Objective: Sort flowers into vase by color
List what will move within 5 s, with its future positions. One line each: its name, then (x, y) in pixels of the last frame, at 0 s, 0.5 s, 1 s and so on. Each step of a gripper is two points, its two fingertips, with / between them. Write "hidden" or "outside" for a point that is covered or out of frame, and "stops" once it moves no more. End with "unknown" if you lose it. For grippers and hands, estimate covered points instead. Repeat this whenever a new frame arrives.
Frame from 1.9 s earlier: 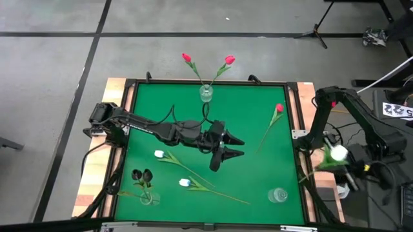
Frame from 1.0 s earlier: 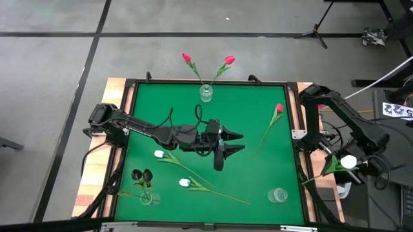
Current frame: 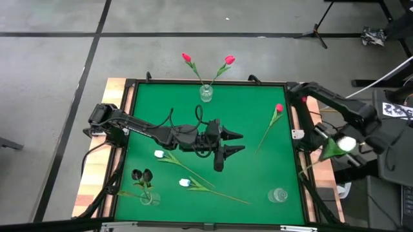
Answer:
white tulip: (331, 151) (294, 135) (301, 148) (307, 161) (311, 169) (310, 171) (309, 172) (308, 176) (303, 180) (294, 182) (288, 184)
robot's right gripper: (319, 162)/(319, 162) (284, 147)/(284, 147) (295, 170)/(295, 170) (302, 176)/(302, 176) (301, 176)/(301, 176) (299, 177)/(299, 177) (299, 178)/(299, 178) (299, 182)/(298, 182) (298, 186)/(298, 185) (289, 187)/(287, 179) (290, 191)/(287, 179)

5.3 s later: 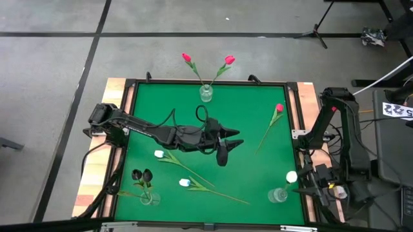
robot's left gripper: (240, 132)/(243, 141) (242, 126)/(247, 133) (252, 118)/(259, 123) (256, 115)/(262, 119) (253, 130)/(259, 136) (242, 118)/(247, 126) (204, 104)/(205, 115) (175, 105)/(176, 116) (173, 104)/(174, 115) (172, 100)/(174, 111) (173, 100)/(175, 110)
robot's right gripper: (293, 191)/(289, 179) (306, 193)/(299, 181) (313, 195)/(304, 183) (313, 195)/(304, 183) (301, 179)/(296, 167) (281, 129)/(283, 126) (281, 125)/(284, 125) (269, 116)/(272, 115) (259, 130)/(269, 134) (266, 121)/(274, 124) (268, 122)/(270, 122)

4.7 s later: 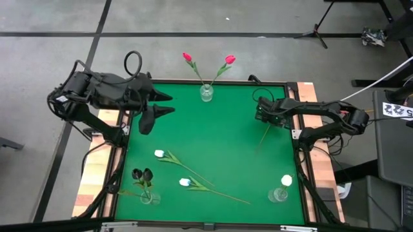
red tulip: (271, 122) (268, 121) (252, 117) (235, 119) (224, 98) (216, 90) (211, 91) (210, 92) (209, 85) (205, 71) (202, 71)
robot's left gripper: (173, 100)/(175, 110) (173, 100)/(176, 110) (173, 100)/(176, 110) (184, 107)/(185, 117) (200, 109)/(199, 119) (212, 109)/(211, 117) (216, 109)/(216, 117) (216, 111)/(216, 112) (216, 106)/(216, 106) (212, 84)/(212, 84) (204, 74)/(204, 74)
robot's right gripper: (267, 121)/(273, 123) (267, 121)/(268, 121) (250, 110)/(251, 111) (232, 117)/(233, 117) (218, 101)/(218, 100) (214, 97)/(215, 96) (208, 101)/(208, 100) (208, 100)/(208, 99) (208, 102)/(210, 97) (241, 93)/(240, 82) (249, 96)/(248, 84)

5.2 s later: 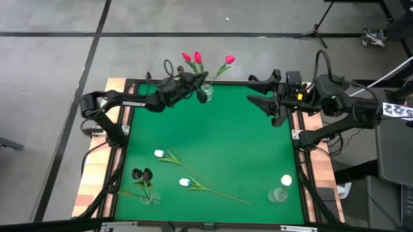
red tulip: (201, 72) (204, 71) (203, 73) (201, 77) (203, 82) stops
robot's left gripper: (208, 73)/(208, 73) (207, 69)/(207, 69) (210, 76)/(210, 76) (206, 77)/(208, 78) (207, 81)/(212, 88) (198, 81)/(204, 90) (185, 92)/(190, 101) (167, 96)/(168, 107) (164, 99)/(164, 109) stops
robot's right gripper: (248, 96)/(247, 85) (254, 97)/(253, 85) (253, 98)/(252, 86) (252, 99)/(252, 86) (250, 102)/(250, 90) (248, 105)/(249, 94) (221, 131)/(223, 122) (197, 151)/(200, 143) (186, 164)/(189, 154) (180, 168)/(184, 159) (186, 168)/(189, 160)

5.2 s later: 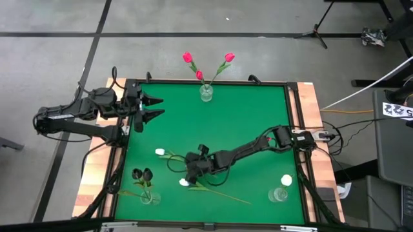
white tulip: (179, 161) (172, 154) (166, 122) (164, 91) (166, 75) (167, 73) (164, 80) (180, 82) (243, 117) (284, 112) (315, 117)
robot's left gripper: (164, 101)/(165, 111) (163, 98)/(163, 107) (135, 77)/(130, 88) (148, 83)/(144, 93) (169, 88)/(166, 99) (175, 87)/(173, 98) (173, 80)/(172, 92) (171, 83)/(169, 93) (173, 88)/(171, 97) stops
robot's right gripper: (189, 165)/(190, 164) (183, 164)/(183, 163) (173, 128)/(173, 128) (175, 95)/(175, 95) (178, 88)/(179, 88) (179, 89)/(179, 89) (178, 93)/(178, 92) (196, 81)/(196, 81) (273, 124)/(273, 124) (280, 140)/(280, 140) (321, 103)/(321, 103)

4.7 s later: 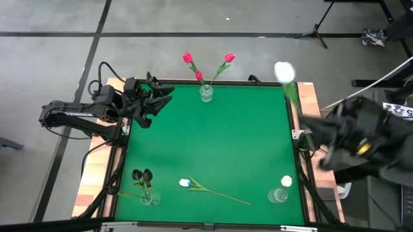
white tulip: (294, 100) (329, 129) (311, 135) (292, 142) (303, 147) (357, 151) (412, 155) (359, 156) (303, 144) (281, 142) (281, 157)
robot's left gripper: (174, 89)/(172, 97) (174, 86)/(172, 94) (174, 80)/(173, 86) (185, 84)/(186, 89) (189, 86)/(190, 91) (187, 82)/(189, 87) (185, 80)/(187, 83) (184, 81)/(186, 84) (186, 86)/(189, 89) (187, 87)/(189, 90) (190, 94)/(193, 97)
robot's right gripper: (299, 117)/(299, 117) (331, 125)/(331, 125) (323, 129)/(323, 129) (297, 155)/(297, 155) (281, 147)/(281, 147) (344, 161)/(344, 161) outside (346, 147)/(346, 147) (301, 146)/(301, 146) (280, 146)/(280, 146) (286, 156)/(286, 156)

